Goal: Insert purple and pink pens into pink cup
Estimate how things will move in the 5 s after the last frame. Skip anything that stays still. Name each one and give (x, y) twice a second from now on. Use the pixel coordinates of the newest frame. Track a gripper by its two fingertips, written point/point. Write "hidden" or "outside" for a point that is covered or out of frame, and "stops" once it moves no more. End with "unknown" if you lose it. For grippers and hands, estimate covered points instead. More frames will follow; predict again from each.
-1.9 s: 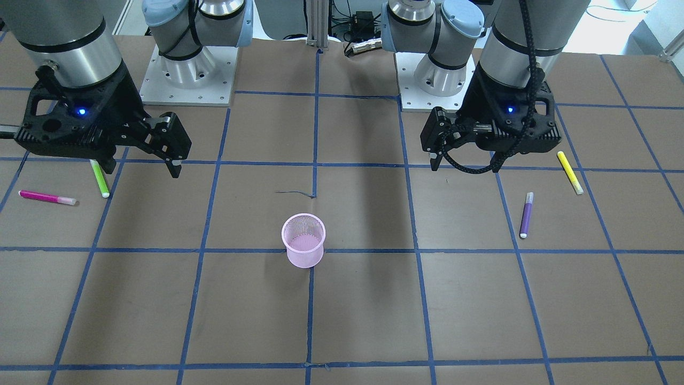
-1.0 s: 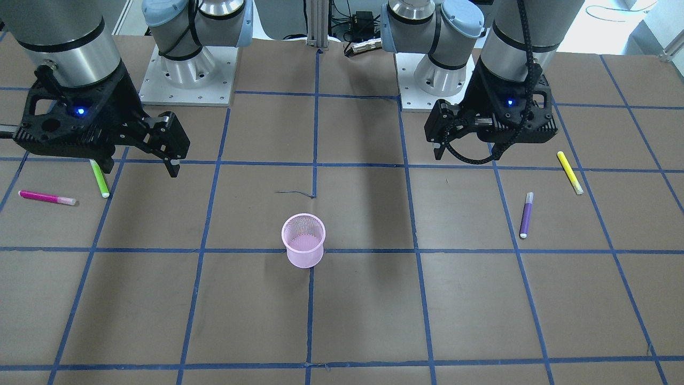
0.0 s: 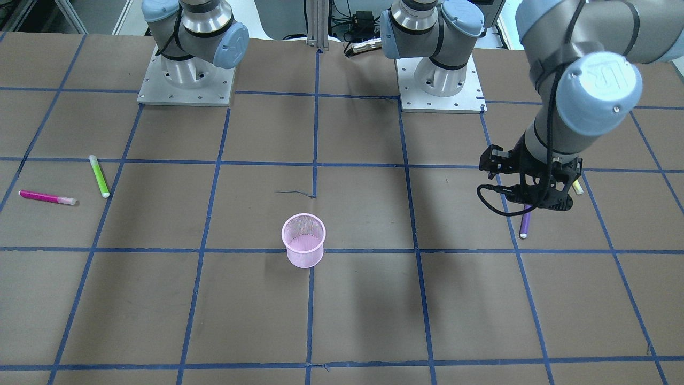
pink pen: (48, 198) (48, 198) (48, 198) (48, 198) (48, 198) (48, 198) (45, 195) (46, 192) (59, 191) (105, 197) (185, 212)
robot's left gripper: (540, 185)/(493, 176) (554, 209)/(514, 195) (548, 235)/(511, 219) (546, 236)/(510, 221) (545, 235)/(509, 220) (541, 231)/(506, 216) (541, 230)/(506, 215) (541, 233)/(509, 218) (538, 233)/(512, 220) (538, 234)/(513, 222) (533, 232)/(518, 226)
robot's right gripper: outside outside outside outside (35, 181)/(18, 213) (36, 181)/(25, 206) (33, 191)/(31, 197) outside outside (99, 191)/(94, 199) (209, 217)/(205, 225)

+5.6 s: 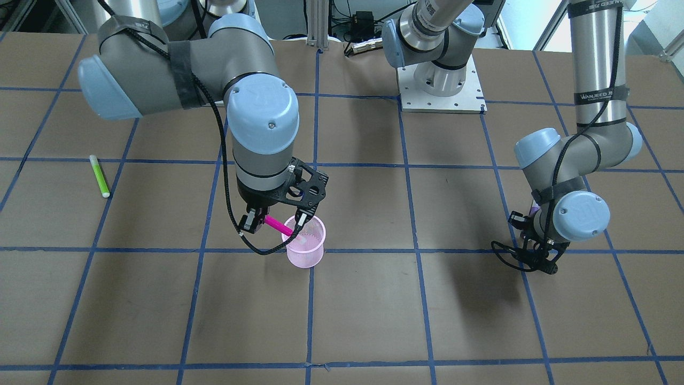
pink pen: (284, 230) (290, 231) (296, 233) stops
purple pen: (531, 218) hidden hidden hidden hidden hidden hidden (335, 239) (319, 234) (318, 231) (316, 230)
robot's left gripper: (531, 232)/(524, 230) (537, 234)/(530, 231) (536, 229)/(529, 226) (531, 224)/(524, 221) (511, 227)/(504, 224) (441, 244)/(433, 241) (368, 256)/(360, 253) (331, 255)/(323, 253) (318, 248)/(310, 246) (313, 243)/(305, 241) (316, 239)/(308, 236)
robot's right gripper: (262, 212)/(259, 219) (261, 206)/(257, 212) (276, 209)/(272, 217) (285, 200)/(270, 224) (243, 190)/(204, 223) (177, 163)/(118, 182) (183, 153)/(124, 153) (195, 154)/(139, 153) stops

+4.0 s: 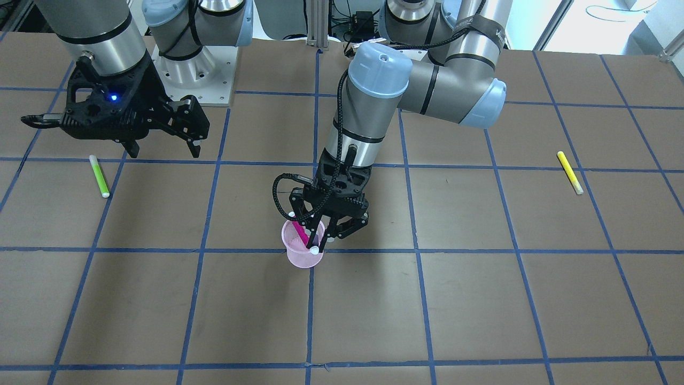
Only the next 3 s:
purple pen: (320, 234) (318, 231) (316, 229) (309, 236) (303, 242) stops
robot's left gripper: (318, 249)/(310, 246) (313, 244)/(305, 241) (316, 239)/(308, 236) (324, 242)/(302, 234) (376, 237)/(330, 224) (464, 187)/(417, 173) (496, 144)/(444, 137)

